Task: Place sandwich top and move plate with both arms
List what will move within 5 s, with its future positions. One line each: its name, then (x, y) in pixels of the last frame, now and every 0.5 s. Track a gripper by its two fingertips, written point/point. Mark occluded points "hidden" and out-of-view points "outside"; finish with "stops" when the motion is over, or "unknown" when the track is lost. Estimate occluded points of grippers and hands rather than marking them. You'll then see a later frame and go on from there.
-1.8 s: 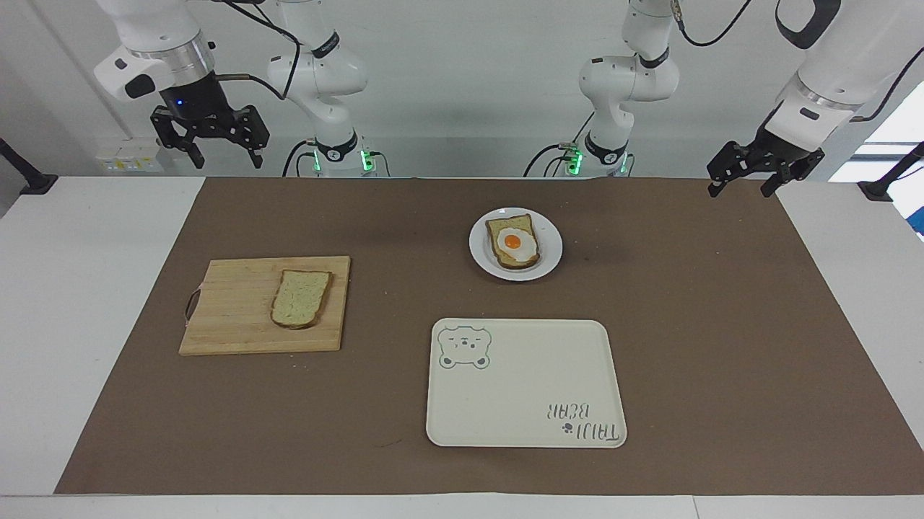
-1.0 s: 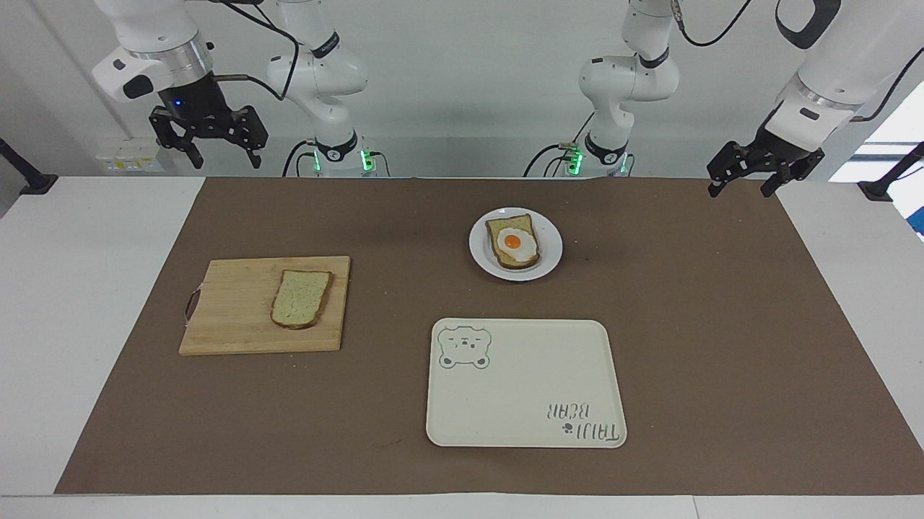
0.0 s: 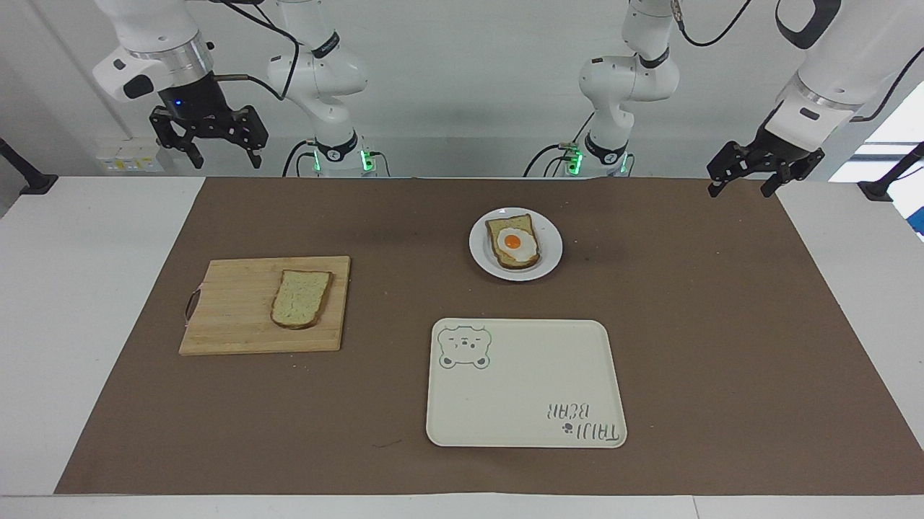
robot's right gripper: (201, 164)/(255, 164) (201, 164)/(256, 164) (202, 166)/(256, 166) (208, 191)/(261, 189) (228, 255)/(278, 249) (240, 299)/(285, 291) (253, 304)/(294, 296) (259, 310)/(297, 302) (266, 310)/(294, 304) (279, 310)/(285, 308) (280, 310)/(284, 309)

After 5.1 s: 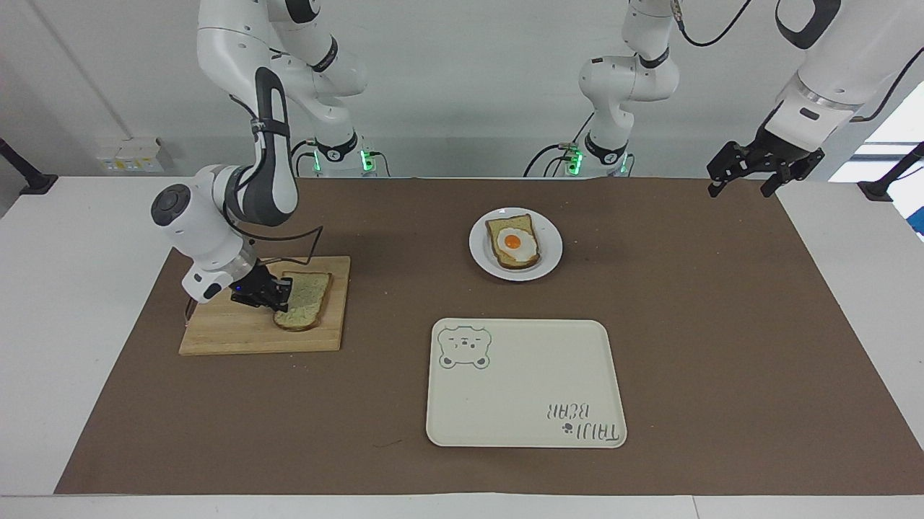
plain bread slice: (302, 300) (306, 288) (350, 267) (411, 247) (474, 232) (516, 225) (529, 237) (524, 242) stops
robot's right gripper: (280, 310)/(284, 309) (280, 296)/(285, 295) (317, 275)/(322, 273) (388, 257)/(392, 256) (453, 241)/(457, 239) (497, 234)/(501, 233) (513, 247)/(516, 246) (504, 251)/(508, 249) (502, 252)/(509, 251) (477, 261)/(512, 252) (433, 279)/(473, 270)

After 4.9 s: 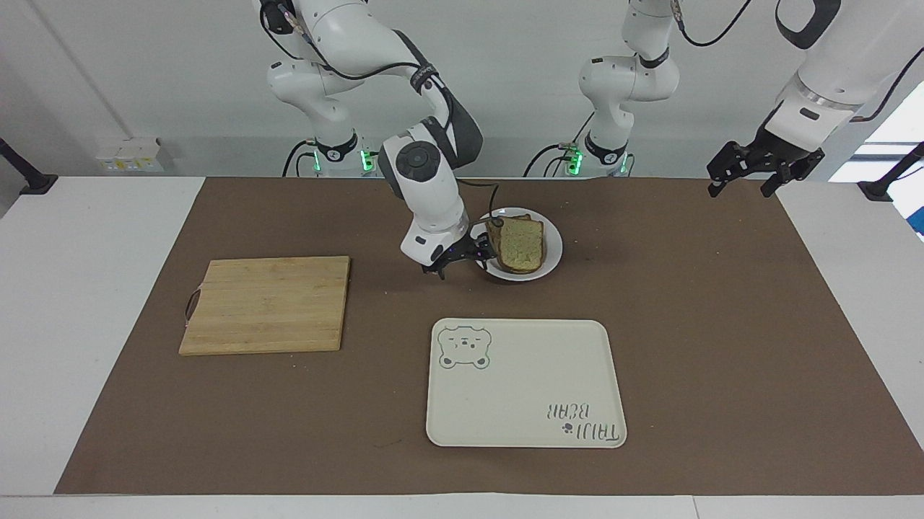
robot's left gripper: (715, 193)/(764, 192) (715, 193)/(764, 192) (715, 193)/(764, 192) (715, 193)/(764, 192) (715, 193)/(764, 192) (715, 193)/(764, 192) (715, 193)/(764, 192) (705, 193)/(752, 194) (665, 209)/(706, 216) (638, 221)/(672, 229) (625, 230)/(657, 240)
robot's right gripper: (442, 277)/(481, 268) (388, 280)/(432, 275) (357, 267)/(405, 264) (311, 238)/(362, 239) (283, 217)/(336, 220) (240, 194)/(293, 202) (203, 159)/(254, 171) (189, 164)/(240, 173) (206, 170)/(257, 177) stops

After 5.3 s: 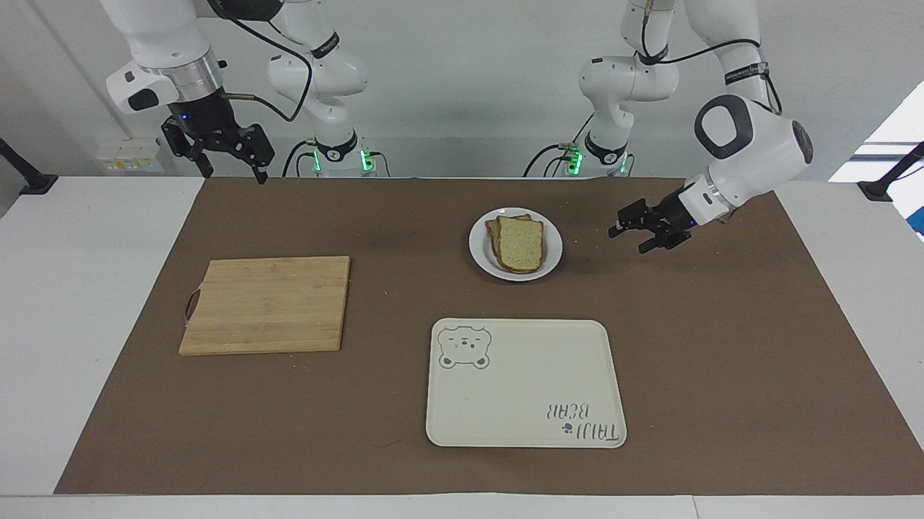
plain bread slice: (521, 245) (521, 245) (521, 245) (521, 245) (521, 245) (518, 244) (521, 249) (533, 265) (542, 296) (538, 326) (532, 350)
round white plate: (515, 244) (515, 244) (515, 244) (515, 244) (515, 244) (514, 244) (516, 249) (527, 264) (537, 294) (534, 323) (527, 347)
toast with fried egg: (514, 242) (514, 242) (514, 242) (514, 242) (514, 242) (513, 243) (514, 247) (524, 260) (532, 289) (530, 318) (524, 342)
robot's left gripper: (613, 235)/(641, 249) (589, 249)/(610, 267) (564, 239)/(580, 258) (549, 238)/(560, 252) (552, 246)/(553, 247) (552, 246)/(553, 247) (555, 249)/(556, 250) (571, 262)/(571, 263) (584, 289)/(584, 290) (579, 324)/(580, 325) (575, 343)/(576, 344)

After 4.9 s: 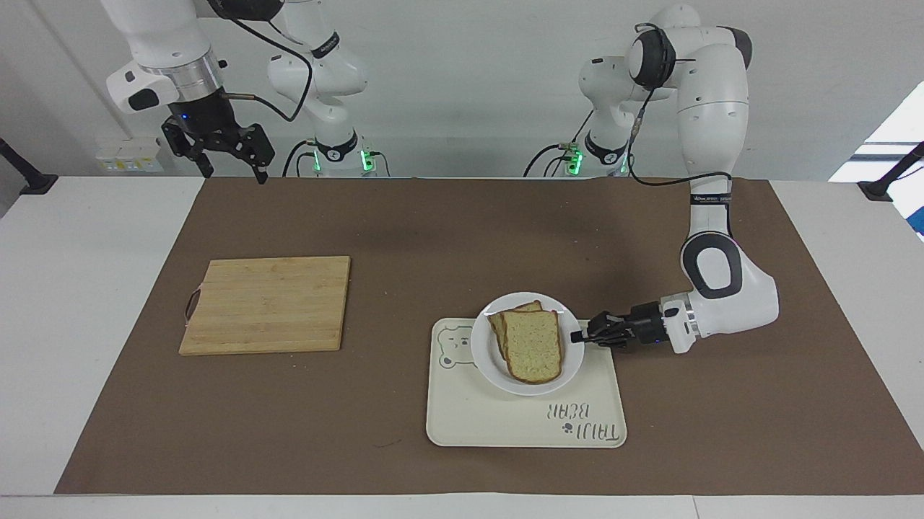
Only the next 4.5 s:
plain bread slice: (531, 346) (533, 368) stops
round white plate: (527, 343) (528, 366) (525, 373) stops
toast with fried egg: (524, 337) (524, 361) stops
robot's left gripper: (574, 340)/(575, 340) (574, 361)/(575, 362) (575, 364)/(582, 371) (601, 348)/(618, 357) (646, 330)/(678, 330) (685, 291)/(727, 289) (699, 237)/(749, 239) (700, 202)/(751, 205) stops

